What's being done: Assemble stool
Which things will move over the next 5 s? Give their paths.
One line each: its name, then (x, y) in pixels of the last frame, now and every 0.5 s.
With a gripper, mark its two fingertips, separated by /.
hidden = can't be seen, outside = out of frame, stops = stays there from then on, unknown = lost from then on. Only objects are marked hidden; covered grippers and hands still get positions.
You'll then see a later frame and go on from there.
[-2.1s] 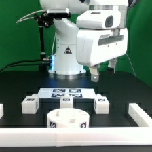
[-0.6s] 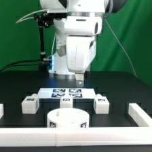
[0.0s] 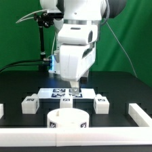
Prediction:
round white stool seat: (68, 120) (68, 121) (68, 121) (68, 123) (69, 123) (75, 123) (99, 123) (110, 123) (119, 123) stops
gripper: (76, 93)/(82, 85) (71, 108)/(78, 99) (71, 119)/(79, 109) (74, 115)/(76, 113) (75, 114)/(75, 114) (75, 114)/(76, 114) (100, 113)/(100, 113) (106, 113)/(106, 113) (118, 113)/(118, 113) (119, 115)/(117, 111) (120, 119)/(116, 108)

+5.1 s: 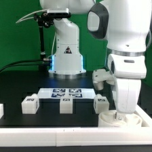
gripper: (119, 119)/(116, 108) (116, 104)/(113, 94) (115, 105)/(114, 95) (110, 102)/(120, 94) (98, 98)/(116, 93) (94, 98)/(115, 94) (94, 101)/(116, 98) (88, 97)/(111, 95) (85, 97)/(108, 97) (88, 106)/(111, 106) (94, 106)/(106, 106)

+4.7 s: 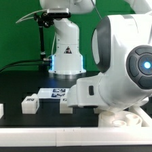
white stool leg: (101, 104) (99, 104) (100, 88) (105, 80) (113, 78) (127, 79) (128, 83) (128, 88) (125, 95) (122, 101) (121, 103)
gripper: (90, 106)/(109, 106) (94, 106)/(105, 106) (95, 90)/(107, 89) (98, 87)/(110, 85) (110, 70)/(124, 69) (119, 73)/(134, 71) (121, 75)/(137, 74) (118, 75)/(133, 74) (114, 85)/(129, 85) (115, 91)/(129, 91) (113, 97)/(127, 96)

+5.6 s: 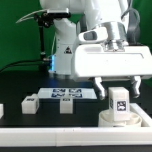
white stool leg: (119, 106) (120, 106) (121, 106) (122, 106) (122, 106) (122, 106) (124, 105) (127, 106) (130, 107) (135, 108) (138, 108)
gripper: (110, 98)/(130, 97) (107, 98)/(133, 97) (87, 84)/(118, 83) (96, 83)/(126, 79) (102, 90)/(133, 87) (113, 93)/(144, 92) (114, 99)/(143, 98) (121, 98)/(137, 97) (123, 98)/(139, 99) (128, 97)/(142, 100) (136, 97)/(142, 101)

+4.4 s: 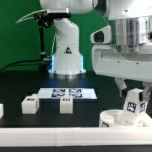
round white stool seat: (121, 122) (121, 122) (119, 122) (118, 122) (118, 122) (118, 122) (118, 122) (119, 122) (120, 122) stops
white stool leg: (134, 107) (138, 109) (136, 108) (136, 108) (136, 108) (136, 108) (136, 108) (137, 108) (138, 108) (138, 109) (135, 109)
gripper: (128, 97)/(142, 100) (133, 97)/(142, 101) (141, 96)/(142, 100) (134, 90)/outside (131, 90)/outside (128, 93)/outside (129, 97)/(150, 90) (133, 103)/(141, 96) (133, 101)/(141, 98) (131, 101)/(146, 100) (129, 100)/(145, 102)

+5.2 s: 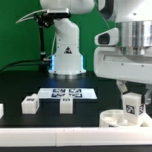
white stool leg: (134, 109) (132, 109) (132, 109) (132, 109) (132, 109) (132, 109) (132, 109) (129, 110) (129, 110) (130, 110) (131, 110)
gripper: (129, 100)/(144, 102) (131, 99)/(138, 103) (127, 97)/(142, 104) (117, 97)/(144, 99) (117, 92)/(147, 89) (120, 95)/(144, 89) (134, 99)/(139, 90) (133, 109)/(132, 98) (130, 106)/(134, 102) (124, 106)/(136, 103) (124, 104)/(140, 105)

